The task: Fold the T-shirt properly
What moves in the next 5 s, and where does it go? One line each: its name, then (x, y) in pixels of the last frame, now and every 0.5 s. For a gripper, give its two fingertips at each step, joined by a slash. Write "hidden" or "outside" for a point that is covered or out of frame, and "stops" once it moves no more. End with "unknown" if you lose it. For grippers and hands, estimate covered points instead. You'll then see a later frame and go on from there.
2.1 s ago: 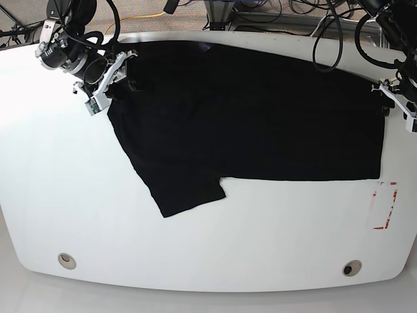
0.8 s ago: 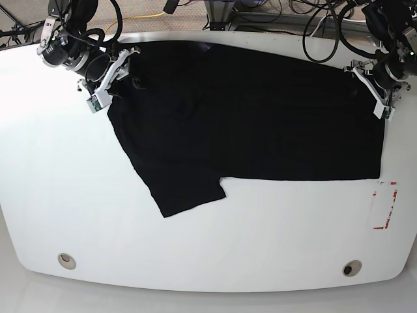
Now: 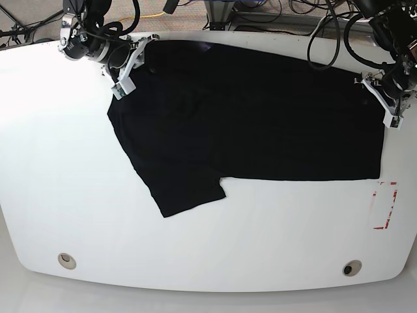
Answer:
black T-shirt: (236, 120) (236, 121) (232, 118) (220, 112) stops
robot's left gripper: (380, 110)/(362, 106) (376, 102)/(359, 101) (384, 79)/(366, 76) (384, 87)/(364, 82) (393, 118)/(373, 114) (410, 145)/(389, 143) (404, 149)/(383, 148) (400, 146)/(380, 145) (394, 149)/(376, 150) (375, 157)/(359, 160) (367, 157)/(366, 157)
robot's right gripper: (161, 72)/(158, 74) (148, 69)/(144, 70) (129, 69)/(126, 70) (111, 71)/(108, 72) (121, 87)/(115, 90) (118, 138)/(102, 145) (124, 185)/(108, 189) (142, 185)/(128, 187) (150, 183)/(147, 183) stops

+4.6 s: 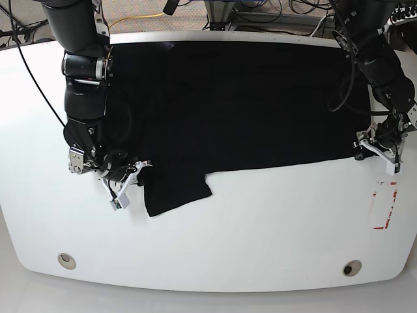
black T-shirt: (220, 111) (220, 111) (220, 122) (220, 115) (218, 100) (216, 93) (216, 91) (216, 91) (216, 91) (214, 92) (213, 94)
robot's left gripper: (375, 157)/(359, 160) (367, 157)/(366, 157) (368, 164)/(367, 164) (375, 161)/(373, 161) (373, 132)/(372, 132) (374, 116)/(367, 115) (385, 130)/(365, 125) (378, 120)/(358, 115) (382, 106)/(360, 108) (362, 109)/(342, 110) (356, 112)/(354, 112)
robot's right gripper: (149, 182)/(146, 183) (147, 183)/(146, 183) (138, 197)/(137, 197) (114, 181)/(113, 181) (102, 142)/(102, 142) (114, 104)/(101, 108) (118, 110)/(97, 115) (142, 108)/(124, 115) (137, 99)/(132, 100) stops

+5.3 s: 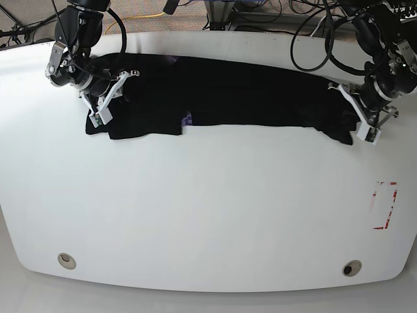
black T-shirt: (213, 96) (194, 95) (184, 95) (182, 95) (182, 95) (182, 95) (181, 95) (181, 95) (180, 95) (166, 106) (181, 111)
robot's left gripper: (338, 127)/(336, 126) (251, 123)/(249, 122) (234, 119)/(230, 113) (211, 132)/(197, 111) (288, 132)/(282, 128) (281, 109)/(278, 107) (281, 108)/(278, 106) (281, 108)/(279, 106) (281, 108)/(278, 106) (253, 112)/(251, 110) (231, 119)/(228, 118)
robot's right gripper: (134, 101)/(130, 102) (135, 101)/(131, 102) (135, 101)/(131, 102) (135, 102)/(131, 103) (134, 117)/(123, 121) (90, 120)/(66, 121) (81, 103)/(65, 98) (114, 104)/(99, 100) (107, 105)/(106, 105) (110, 122)/(108, 122) (179, 117)/(177, 118)

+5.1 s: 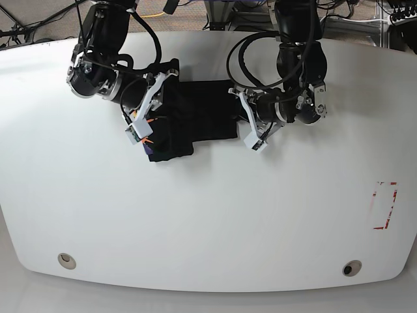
black T-shirt: (184, 112) (184, 113) (184, 112) (184, 112) (183, 117) (183, 119) (182, 119) (181, 119) (199, 124) (241, 136) (241, 136)
robot's left gripper: (231, 119)/(228, 118) (231, 119)/(228, 118) (234, 124)/(231, 122) (290, 153)/(287, 151) (290, 145)/(287, 143) (242, 133)/(239, 130) (194, 122)/(192, 119) (206, 114)/(204, 111) (233, 152)/(231, 149) (248, 194)/(245, 191) (244, 165)/(240, 163)
robot's right gripper: (188, 117)/(186, 118) (192, 128)/(180, 135) (190, 125)/(168, 137) (203, 112)/(193, 120) (235, 117)/(228, 121) (185, 151)/(177, 157) (147, 167)/(138, 171) (142, 152)/(134, 156) (152, 120)/(143, 125) (229, 102)/(221, 111) (203, 123)/(195, 131)

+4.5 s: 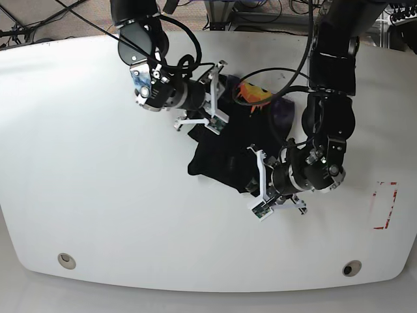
black T-shirt: (241, 136) (241, 136) (251, 136) (303, 137) (393, 109) (411, 109) stops
robot's left gripper: (248, 194)/(245, 191) (244, 165)/(240, 163) (245, 147)/(231, 140) (324, 146)/(312, 142) (415, 116)/(404, 115) outside/(415, 153) (363, 178)/(347, 174) (317, 130)/(301, 126) (294, 32)/(279, 29) outside outside
robot's right gripper: (229, 102)/(221, 111) (203, 123)/(195, 131) (163, 125)/(154, 131) (161, 130)/(151, 137) (162, 131)/(152, 138) (163, 139)/(153, 146) (142, 144)/(134, 149) (120, 99)/(115, 100) (114, 31)/(110, 32) outside outside

